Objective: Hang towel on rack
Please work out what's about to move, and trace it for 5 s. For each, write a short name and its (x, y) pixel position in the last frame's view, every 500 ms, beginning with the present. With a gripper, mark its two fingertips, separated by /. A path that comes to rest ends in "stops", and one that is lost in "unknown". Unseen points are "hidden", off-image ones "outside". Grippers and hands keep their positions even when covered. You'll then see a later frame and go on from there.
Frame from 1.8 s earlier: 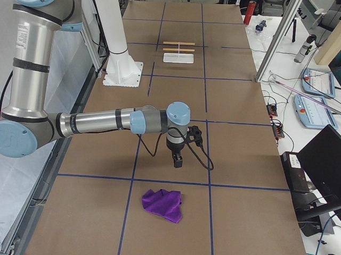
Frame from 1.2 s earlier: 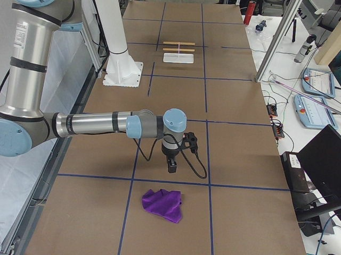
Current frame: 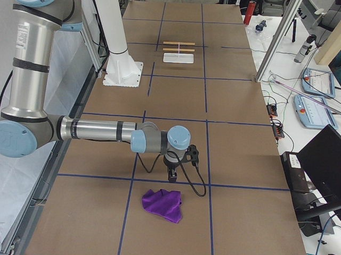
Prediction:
purple towel: (163, 205) (163, 205) (163, 205) (163, 205) (166, 196) (175, 173) (180, 143) (181, 102) (182, 61) (181, 54) (181, 50)
robot's left gripper: outside outside outside outside outside outside outside outside/(195, 0) (199, 8)/(201, 8) (195, 21)/(201, 20) (187, 31)/(195, 31)
robot's right gripper: (168, 160)/(170, 178) (179, 179)/(182, 196) (181, 186)/(183, 201) (178, 189)/(179, 202) (179, 193)/(179, 194) (186, 165)/(186, 166) (186, 110)/(186, 110) (186, 61)/(186, 61) (188, 37)/(188, 37) (187, 31)/(187, 31) (187, 26)/(187, 26)

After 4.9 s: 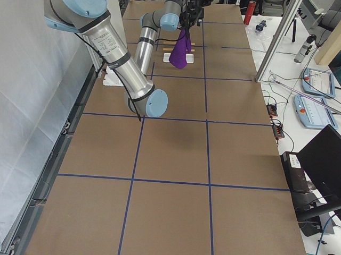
robot's left gripper: (189, 28)/(197, 28) (182, 37)/(190, 37) (180, 40)/(189, 40) (181, 40)/(188, 40) (184, 41)/(184, 41) (186, 39)/(186, 39) (185, 40)/(185, 40) (182, 37)/(183, 37) (183, 33)/(183, 33) stops
robot's right gripper: (186, 27)/(186, 27) (189, 24)/(188, 24) (188, 22)/(188, 22) (187, 19)/(187, 20) (186, 19)/(185, 19) (186, 25)/(183, 30) (190, 35)/(183, 48) (190, 43)/(184, 56) stops

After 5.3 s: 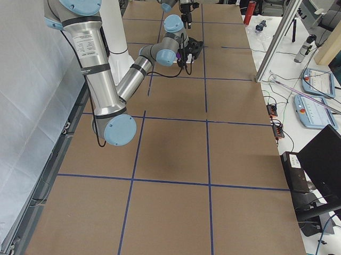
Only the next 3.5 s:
robot's left gripper: (184, 30)/(188, 30) (191, 20)/(191, 22) (198, 4)/(195, 9) outside outside outside outside/(187, 0) outside/(189, 0)
robot's right gripper: (192, 53)/(186, 67) (193, 95)/(189, 108) (191, 141)/(191, 157) (183, 165)/(186, 184) (178, 162)/(180, 181) stops

